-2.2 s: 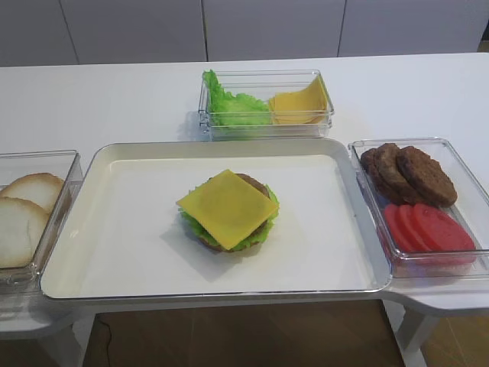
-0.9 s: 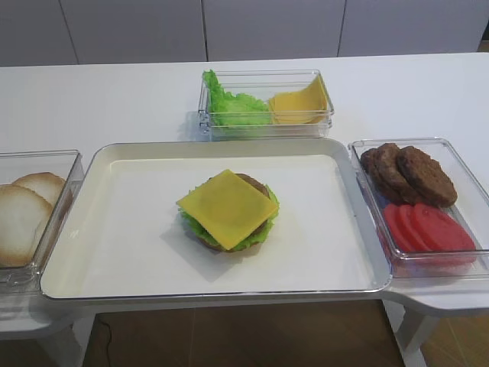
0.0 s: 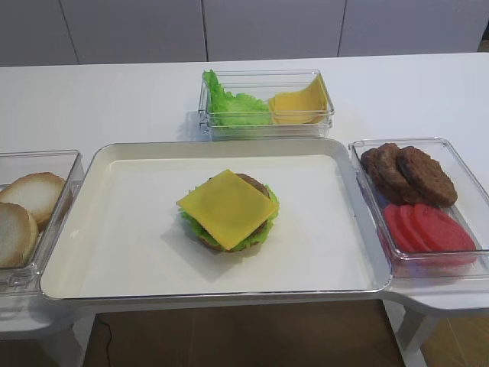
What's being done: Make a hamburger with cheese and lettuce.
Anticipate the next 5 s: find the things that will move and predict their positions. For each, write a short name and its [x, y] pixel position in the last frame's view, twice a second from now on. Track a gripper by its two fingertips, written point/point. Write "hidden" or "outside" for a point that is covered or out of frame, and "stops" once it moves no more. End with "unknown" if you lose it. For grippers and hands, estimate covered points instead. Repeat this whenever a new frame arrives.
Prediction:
sesame top bun: hidden [33, 124] [119, 141] [175, 148] [194, 147] [208, 153] [212, 156] [213, 161] [215, 167] stops
robot's left gripper: outside outside/[8, 111] [102, 109]/[115, 119] [176, 112]/[188, 123] [188, 112]/[198, 122] [204, 124]/[213, 135] [206, 126]/[215, 137] [208, 132]/[217, 143] [210, 140]/[219, 151] [208, 140]/[217, 151] [205, 137]/[219, 154]

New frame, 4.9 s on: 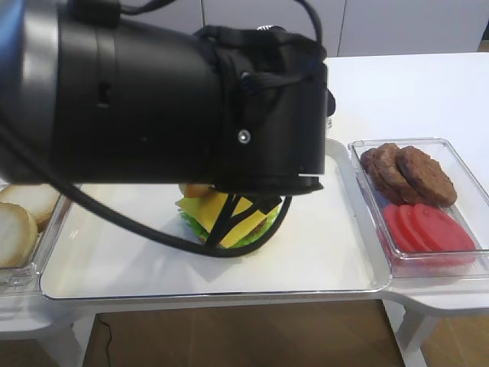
sesame top bun: [215, 169] hidden hidden hidden hidden [225, 183] [226, 186] [228, 189] stops
robot's left gripper: [206, 137]/[218, 153] [207, 137]/[221, 155] [219, 144]/[234, 161] [224, 154]/[240, 171] [230, 162]/[246, 179] [234, 169]/[255, 190] [233, 168]/[256, 192] [231, 166]/[258, 195] [232, 172]/[260, 202] [221, 169]/[253, 203] [220, 168]/[252, 202]

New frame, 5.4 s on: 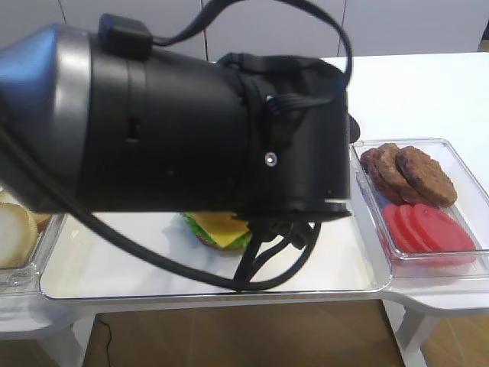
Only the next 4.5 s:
robot's left gripper: [222, 167]/[257, 204] [227, 164]/[266, 205] [232, 119]/[277, 154] [157, 111]/[202, 124] [55, 61]/[101, 64] outside outside outside outside outside

